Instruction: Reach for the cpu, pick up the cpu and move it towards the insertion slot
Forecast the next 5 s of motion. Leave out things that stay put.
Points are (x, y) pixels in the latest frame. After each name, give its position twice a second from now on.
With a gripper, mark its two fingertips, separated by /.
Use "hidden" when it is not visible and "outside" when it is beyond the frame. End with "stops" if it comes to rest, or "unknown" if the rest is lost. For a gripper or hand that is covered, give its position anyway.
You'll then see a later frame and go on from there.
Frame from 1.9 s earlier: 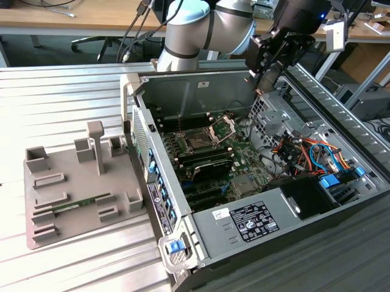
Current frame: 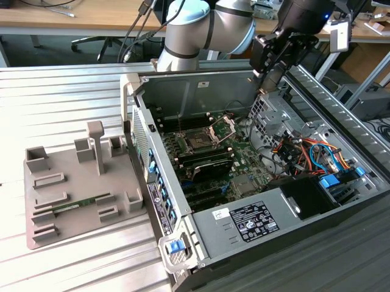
gripper: (272, 82)/(256, 86) (273, 82)/(257, 86) (274, 82)/(258, 86) (274, 82)/(258, 86) (275, 82)/(259, 85) (276, 82)/(260, 85) (276, 82)/(261, 85) (277, 82)/(262, 85) stops

